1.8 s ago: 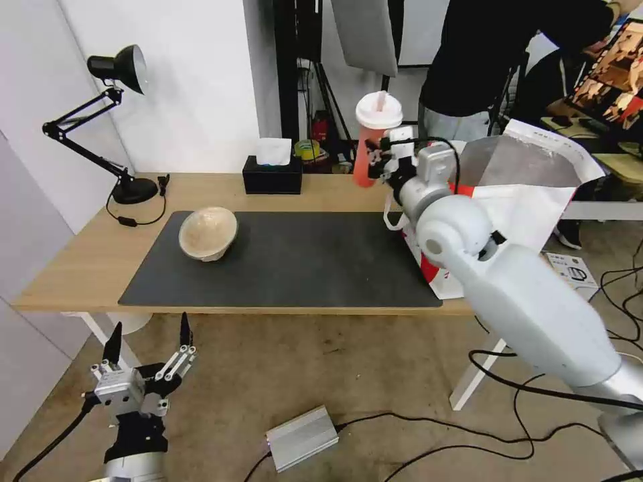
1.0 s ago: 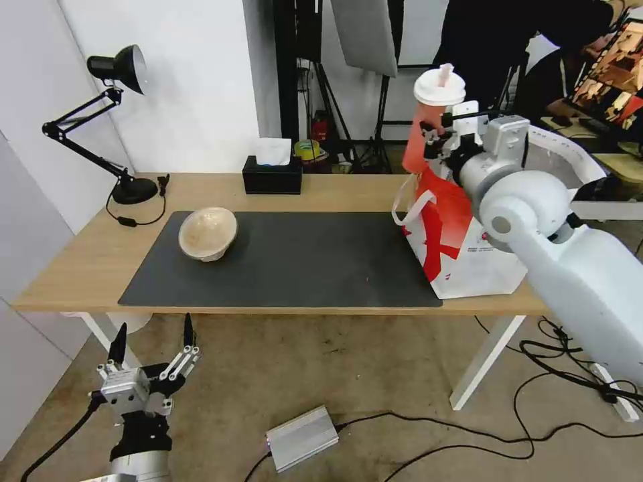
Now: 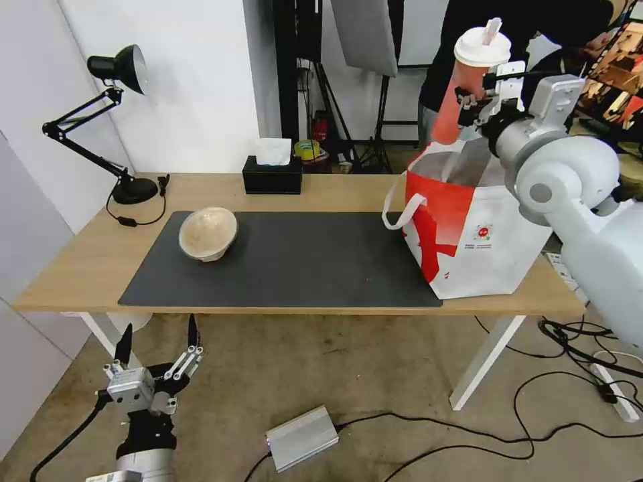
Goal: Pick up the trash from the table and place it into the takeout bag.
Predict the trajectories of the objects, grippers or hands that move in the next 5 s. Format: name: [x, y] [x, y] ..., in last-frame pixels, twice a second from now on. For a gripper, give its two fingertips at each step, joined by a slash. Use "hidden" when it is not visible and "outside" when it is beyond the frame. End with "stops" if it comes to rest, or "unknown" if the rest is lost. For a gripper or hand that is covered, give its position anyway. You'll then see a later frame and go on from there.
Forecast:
red drink cup with white lid and straw: [470, 80] [481, 113] [486, 128] [486, 135] [480, 150] [475, 162] [473, 168] hidden hidden hidden hidden
robot's right gripper: [461, 89]/[459, 89] [474, 119]/[473, 120] [481, 135]/[480, 136] [482, 139]/[481, 139] [476, 154]/[475, 154] [472, 168]/[471, 169] [473, 171]/[467, 173] [483, 164]/[450, 174] [493, 160]/[449, 174] [491, 162]/[446, 176] [506, 114]/[451, 124]

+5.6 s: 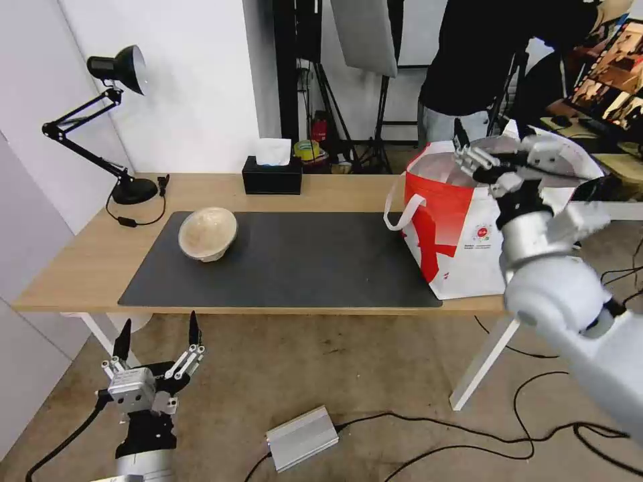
robot's left gripper: [128, 325]/[194, 315] [124, 325]/[191, 315] [120, 325]/[188, 314] [119, 323]/[188, 313] [119, 323]/[188, 313] [122, 324]/[189, 313] [122, 325]/[189, 314] [123, 325]/[190, 314] [113, 323]/[178, 307] [104, 318]/[157, 291] [125, 304]/[153, 268]
robot's right gripper: [518, 118]/[458, 121] [493, 169]/[434, 171] [486, 228]/[428, 232] [466, 256]/[408, 262] [449, 280]/[396, 288] [454, 298]/[400, 304] [458, 311]/[405, 314] stops

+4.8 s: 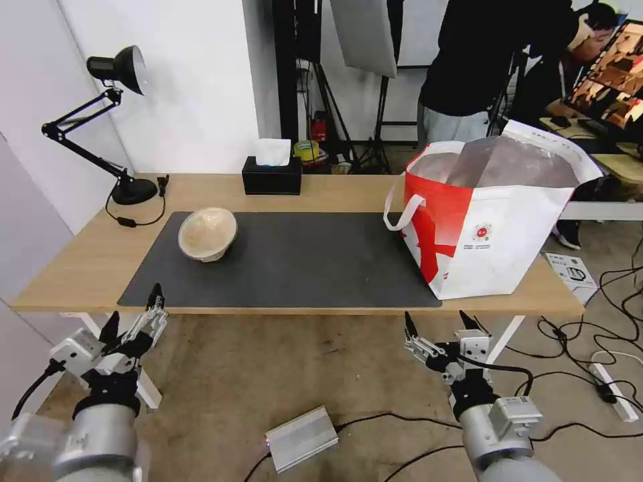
robot's left gripper: [116, 316]/[158, 286] [124, 280]/[143, 241] [145, 266]/[158, 225] [168, 255]/[181, 216] [170, 262]/[183, 224] [163, 271]/[178, 234] [174, 274]/[190, 239] [183, 272]/[200, 238] [190, 267]/[206, 233] [195, 265]/[212, 232] [204, 260]/[218, 233]

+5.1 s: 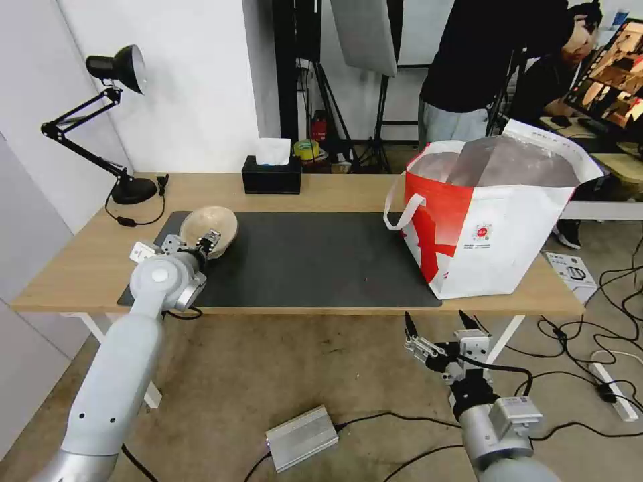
beige paper bowl: [209, 232] [216, 225] [223, 223] [219, 205] [241, 158] [296, 117] [359, 97] [408, 96] [447, 107] [464, 133] [467, 148]
robot's left gripper: [207, 257]/[219, 234] [216, 246]/[220, 239] [216, 244]/[216, 244] [210, 228]/[210, 228] [226, 182]/[226, 182] [287, 135]/[287, 135] [342, 123]/[342, 123] [389, 123]/[389, 123] [426, 131]/[426, 131] [446, 157]/[446, 157] [438, 172]/[438, 172]

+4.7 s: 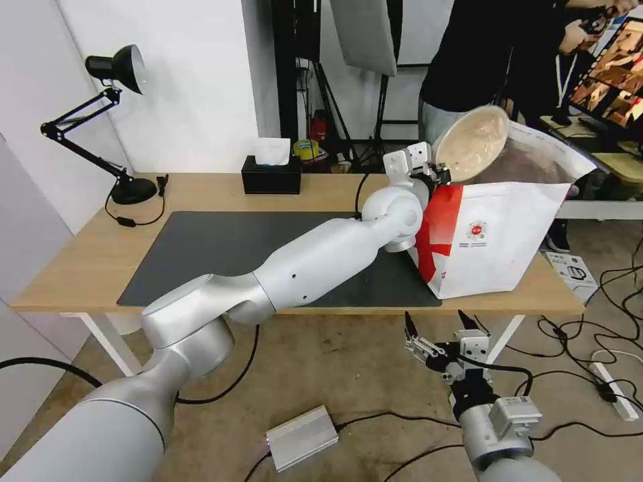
robot's left gripper: [442, 166]/[442, 166] [438, 173]/[439, 173] [435, 168]/[445, 166] [423, 165]/[459, 159] [421, 160]/[467, 154] [415, 109]/[467, 97] [364, 86]/[417, 76] [315, 111]/[366, 107] [256, 143]/[306, 140] [201, 198]/[254, 196] [205, 255]/[258, 251]

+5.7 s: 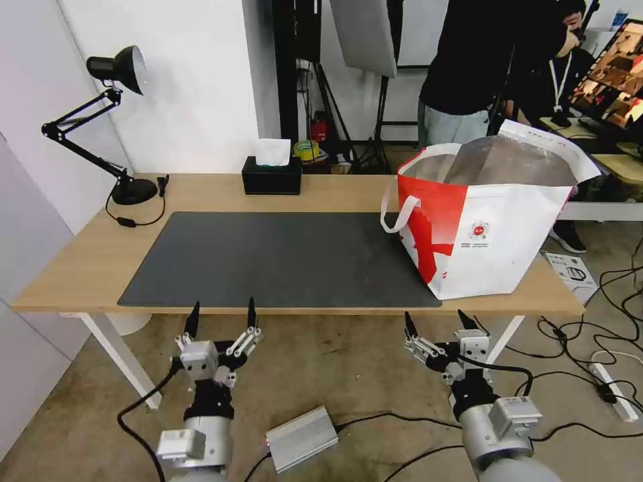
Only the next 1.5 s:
robot's left gripper: [197, 308]/[252, 302] [196, 331]/[252, 324] [187, 326]/[244, 319] [182, 323]/[240, 315]

